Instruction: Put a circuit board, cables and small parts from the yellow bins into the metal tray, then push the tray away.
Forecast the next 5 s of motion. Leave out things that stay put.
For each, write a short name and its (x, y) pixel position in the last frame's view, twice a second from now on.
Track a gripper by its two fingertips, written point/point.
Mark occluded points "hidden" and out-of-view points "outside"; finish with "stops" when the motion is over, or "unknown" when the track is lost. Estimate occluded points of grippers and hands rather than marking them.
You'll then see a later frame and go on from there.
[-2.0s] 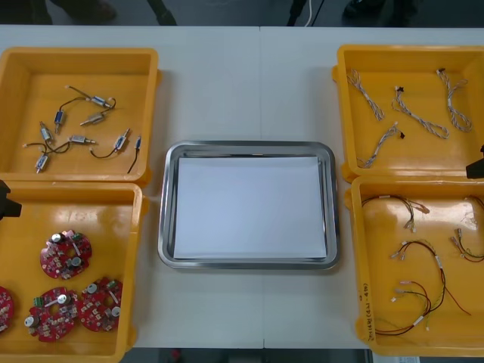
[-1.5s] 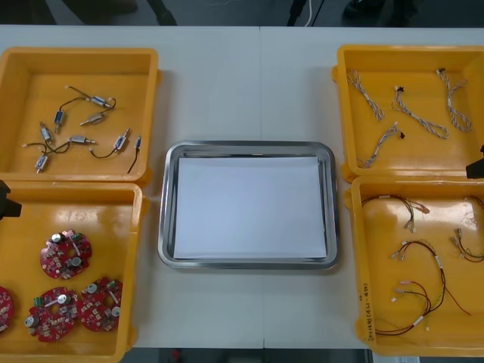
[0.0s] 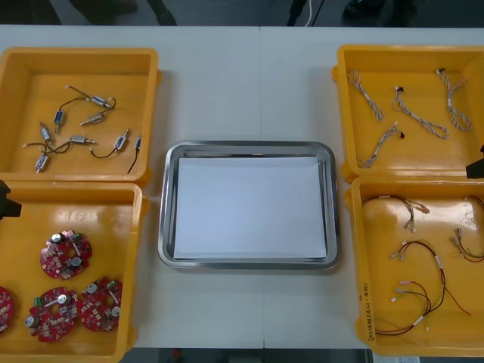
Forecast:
left gripper: (20, 211)/(9, 190) (20, 211)/(9, 190) (20, 211)/(9, 190) (24, 223)/(14, 201) (26, 227)/(16, 206) (32, 231)/(25, 211) (48, 236)/(47, 218) (64, 241)/(70, 225) (72, 249)/(81, 234) (71, 252)/(84, 241) (70, 251)/(82, 242)
right gripper: (467, 172)/(482, 150) (467, 172)/(482, 150) (467, 172)/(482, 150) (467, 170)/(482, 147) (466, 174)/(481, 151) (460, 199)/(474, 177) (446, 214)/(458, 195) (431, 229)/(441, 213) (427, 240)/(438, 226) (420, 252)/(433, 239) (419, 257)/(434, 246)

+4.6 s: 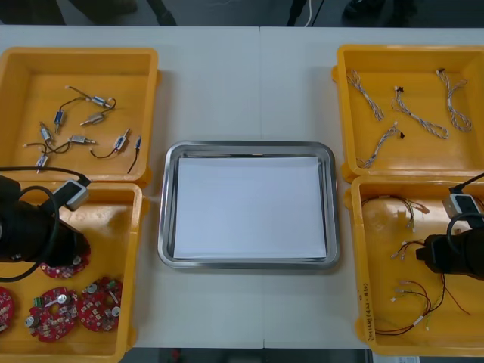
round red circuit board: (65, 254) (64, 254) (63, 253) (68, 255) (67, 256) (46, 251) (45, 243) (51, 234) (67, 225) (126, 218) (162, 222)
red, black and yellow cable: (433, 268) (433, 268) (433, 268) (433, 267) (432, 265) (449, 258) (448, 234) (441, 205) (429, 179) (399, 166) (391, 165)
left gripper: (70, 253)/(84, 242) (70, 251)/(81, 242) (69, 248)/(78, 241) (69, 247)/(76, 241) (67, 245)/(73, 239) (46, 240)/(52, 234) (45, 230)/(51, 224) (50, 220)/(56, 214) (67, 211)/(73, 205) (129, 203)/(135, 197) (166, 209)/(172, 203)
right gripper: (417, 255)/(431, 243) (419, 258)/(435, 247) (421, 260)/(439, 252) (430, 258)/(437, 253) (432, 254)/(436, 249) (454, 248)/(458, 243) (452, 222)/(456, 216) (443, 191)/(447, 185) (429, 163)/(433, 157) (395, 147)/(399, 141) (387, 145)/(392, 140)

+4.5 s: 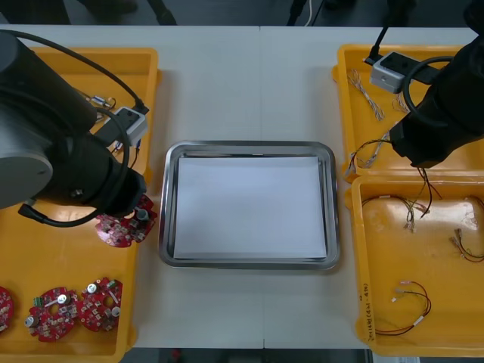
round red circuit board: (126, 218) (162, 222) (192, 226) (198, 231) (202, 234) stops
red, black and yellow cable: (399, 166) (391, 165) (386, 164) (386, 164) (387, 164) (388, 165) (361, 181) (334, 211) (315, 219) (297, 227) (286, 232)
left gripper: (129, 203)/(135, 197) (166, 209)/(172, 203) (196, 215)/(203, 209) (203, 221)/(209, 215) (205, 224)/(212, 217) (204, 227)/(216, 216) (190, 212)/(203, 195) (148, 185)/(158, 158) (91, 171)/(98, 148) (34, 157)/(38, 138) (4, 149)/(5, 132)
right gripper: (395, 147)/(399, 141) (387, 145)/(392, 140) (381, 144)/(386, 139) (382, 144)/(386, 139) (382, 145)/(387, 139) (383, 145)/(387, 140) (351, 163)/(356, 158) (320, 198)/(323, 192) (304, 209)/(307, 203) (288, 219)/(291, 214) (279, 227)/(281, 222)

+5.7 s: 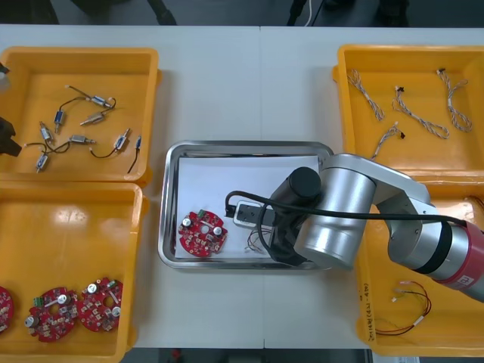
small metal solenoid with black lead: (41, 159) (41, 159) (41, 159) (41, 159) (41, 159) (41, 159) (41, 159) hidden hidden hidden (9, 132)
left gripper: (19, 152)/(14, 133) (26, 153)/(20, 137) (34, 154)/(26, 140) (42, 155)/(33, 144) (46, 158)/(34, 149) (50, 161)/(36, 154) (50, 163)/(36, 157) (44, 160)/(35, 157) (32, 151)/(23, 148) (19, 143)/(11, 140) (17, 131)/(9, 128)
right gripper: (279, 233)/(281, 228) (285, 215)/(291, 207) (291, 198)/(300, 187) (297, 180)/(309, 167) (341, 137)/(352, 116) (384, 95)/(394, 66) (420, 90)/(430, 61) (444, 94)/(454, 64) (443, 94)/(453, 64) (442, 93)/(452, 65) (439, 91)/(447, 67)

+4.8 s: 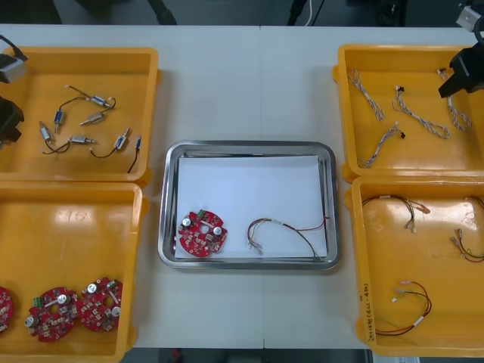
small metal solenoid with black lead: (3, 137) (24, 125) (72, 123) (123, 142) (149, 156) (175, 171) (191, 179) hidden (191, 176) stops
bundled white twisted cable: (419, 117) (419, 117) (419, 117) (419, 117) (419, 117) (419, 117) (419, 117) (419, 118) (420, 95) (448, 80) (431, 68)
left gripper: (12, 138)/(4, 135) (32, 123)/(23, 120) (79, 122)/(69, 119) (129, 139)/(120, 137) (155, 154)/(146, 153) (182, 169)/(173, 169) (198, 179)/(189, 179) (198, 179)/(189, 179) (206, 178)/(184, 178) (203, 165)/(178, 166) (166, 140)/(161, 119)
right gripper: (441, 93)/(451, 66) (434, 93)/(440, 72) (424, 104)/(431, 85) (417, 111)/(424, 94) (411, 115)/(420, 100) (406, 120)/(417, 107) (405, 122)/(415, 112) (411, 119)/(415, 114) (416, 93)/(420, 88) (442, 76)/(446, 70) (423, 65)/(428, 59)

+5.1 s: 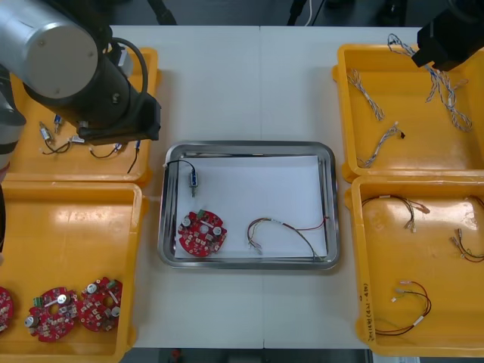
bundled white twisted cable: (426, 66) (373, 102) (344, 135) (313, 151) (302, 164) (296, 175) (291, 185) stops
left gripper: (157, 135)/(157, 108) (122, 123)/(118, 94) (82, 124)/(76, 97) (59, 140)/(53, 117) (53, 138)/(47, 116) (51, 131)/(44, 110) (51, 127)/(42, 109) (56, 132)/(42, 125) (54, 133)/(41, 128) (52, 133)/(41, 131) (50, 134)/(41, 133)
right gripper: (417, 63)/(422, 57) (366, 100)/(370, 93) (340, 136)/(341, 129) (307, 153)/(308, 146) (297, 166)/(297, 160) (291, 179)/(292, 172) (286, 190)/(287, 181) (290, 191)/(292, 173) (311, 172)/(316, 150) (331, 154)/(340, 128) (348, 138)/(358, 110)

